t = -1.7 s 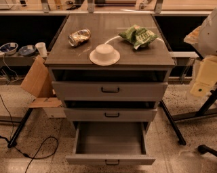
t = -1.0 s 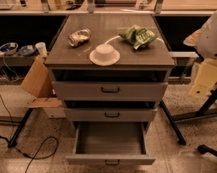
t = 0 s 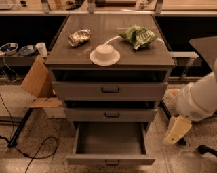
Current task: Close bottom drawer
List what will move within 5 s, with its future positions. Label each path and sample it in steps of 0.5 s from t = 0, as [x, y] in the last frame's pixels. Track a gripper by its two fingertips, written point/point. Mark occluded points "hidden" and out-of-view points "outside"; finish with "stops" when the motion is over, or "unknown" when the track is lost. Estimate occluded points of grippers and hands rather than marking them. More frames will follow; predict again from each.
white robot gripper with yellow fingers: [167, 143]/[169, 91] [155, 164]/[160, 117] [149, 172]/[156, 129] [146, 172]/[153, 134] [139, 172]/[146, 143] [132, 172]/[140, 153] [128, 172]/[137, 159] [126, 172]/[137, 164] [125, 172]/[137, 168] [123, 172]/[134, 168] [121, 172]/[132, 169]

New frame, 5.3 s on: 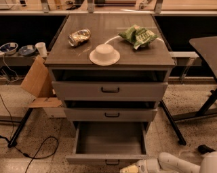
grey drawer with black handle: [111, 144] [111, 144] [111, 142] [111, 141] [111, 139] [111, 137] [111, 135] [111, 133] [111, 131] [111, 129] [111, 127]
white robot gripper with yellow fingers: [120, 172]/[130, 166] [116, 168]/[126, 162] [112, 166]/[121, 159] [110, 164]/[120, 157] [109, 162]/[119, 156] [110, 158]/[119, 154] [111, 155]/[120, 151] [112, 152]/[121, 148] [113, 148]/[121, 144] [113, 145]/[121, 141] [112, 142]/[120, 138]

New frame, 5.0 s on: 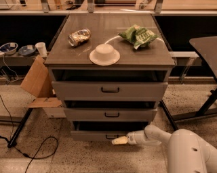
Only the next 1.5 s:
white robot gripper with yellow fingers: [112, 142]/[120, 138] [111, 140]/[119, 136] [108, 138]/[117, 134] [106, 137]/[115, 133]

